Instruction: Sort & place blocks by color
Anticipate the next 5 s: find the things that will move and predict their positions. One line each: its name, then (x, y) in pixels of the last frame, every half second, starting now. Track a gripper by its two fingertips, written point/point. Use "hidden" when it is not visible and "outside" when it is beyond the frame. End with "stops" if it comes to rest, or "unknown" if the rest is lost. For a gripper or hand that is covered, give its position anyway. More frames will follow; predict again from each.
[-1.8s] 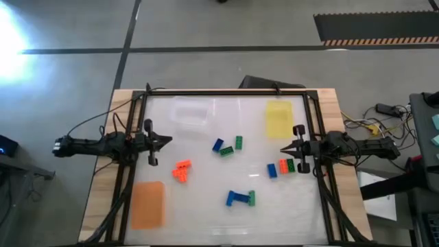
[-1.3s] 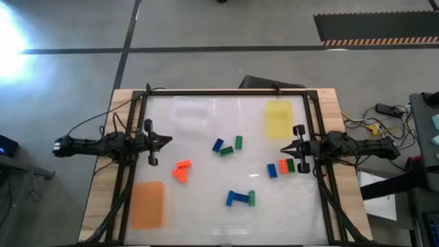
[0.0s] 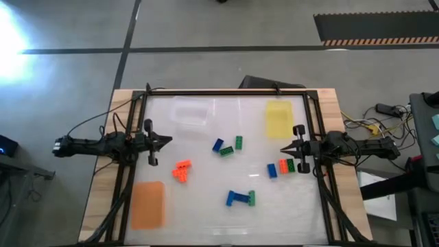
robot's right gripper: (278, 153)/(278, 153) (278, 153)/(278, 153) (278, 153)/(278, 153) (278, 152)/(278, 152) (280, 143)/(280, 143) (284, 138)/(284, 138) (276, 134)/(276, 134) (261, 131)/(261, 131) (240, 133)/(240, 133) (244, 137)/(244, 137) (242, 142)/(244, 141)

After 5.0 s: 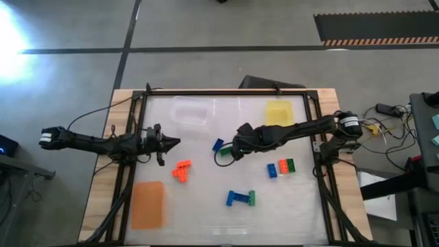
green block: hidden hidden hidden hidden hidden hidden (235, 136) (254, 123) (270, 115) (274, 121) (275, 122)
robot's right gripper: (242, 142)/(244, 141) (237, 144)/(246, 140) (232, 145)/(242, 141) (235, 143)/(244, 140) (237, 141)/(243, 139) (237, 141)/(242, 139) (240, 130)/(245, 128) (267, 110)/(272, 109) (275, 117)/(280, 116) (272, 117)/(279, 117) (267, 118)/(273, 116)

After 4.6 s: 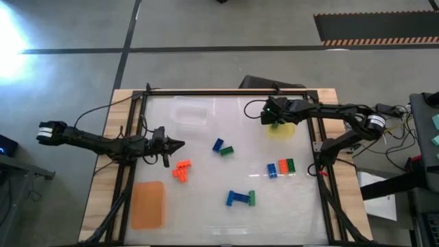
robot's left gripper: (185, 143)/(185, 143) (185, 140)/(185, 140) (189, 140)/(189, 140) (205, 152)/(205, 152) (192, 166)/(192, 166) (190, 172)/(190, 172) (186, 165)/(187, 169) (185, 158)/(187, 166) (187, 158)/(188, 166) stops
robot's right gripper: (272, 117)/(279, 116) (266, 119)/(272, 117) (255, 136)/(257, 132) (256, 139)/(257, 136) (259, 137)/(260, 134) stops

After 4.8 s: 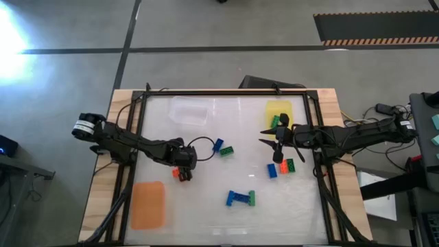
orange block: hidden hidden hidden hidden (185, 167) (177, 180) (160, 197) (142, 208) (141, 206) stops
robot's left gripper: (188, 157)/(190, 164) (189, 159)/(190, 162) (191, 157)/(192, 161) (195, 155)/(195, 158) (202, 157)/(203, 161) (196, 174)/(196, 178) (156, 193)/(160, 196) (143, 202)/(147, 205) (145, 203)/(149, 205) (144, 200)/(148, 202) (141, 195)/(145, 198)

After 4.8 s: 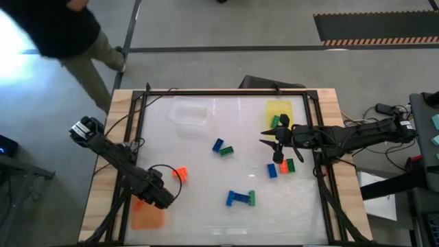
robot's left gripper: (141, 196)/(145, 198) (141, 195)/(145, 197) (141, 194)/(148, 199) (154, 196)/(161, 202) (195, 161)/(199, 170) (228, 144)/(231, 153) (225, 138)/(230, 144) (216, 136)/(222, 142) stops

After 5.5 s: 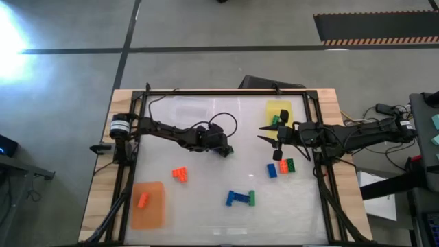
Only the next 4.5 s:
robot's left gripper: (217, 137)/(223, 142) (216, 138)/(223, 143) (217, 141)/(222, 144) (218, 137)/(221, 141) (198, 117)/(199, 122) (189, 108)/(189, 113) (190, 108)/(190, 114) (190, 104)/(192, 111) (210, 107)/(211, 116) (207, 124)/(207, 133)
robot's right gripper: (258, 135)/(259, 129) (258, 135)/(259, 129) (258, 136)/(259, 130) (258, 136)/(259, 130) (258, 136)/(259, 130) (258, 135)/(259, 129) (258, 135)/(259, 129) (258, 136)/(259, 129) (255, 140)/(257, 135) (247, 147)/(248, 141)

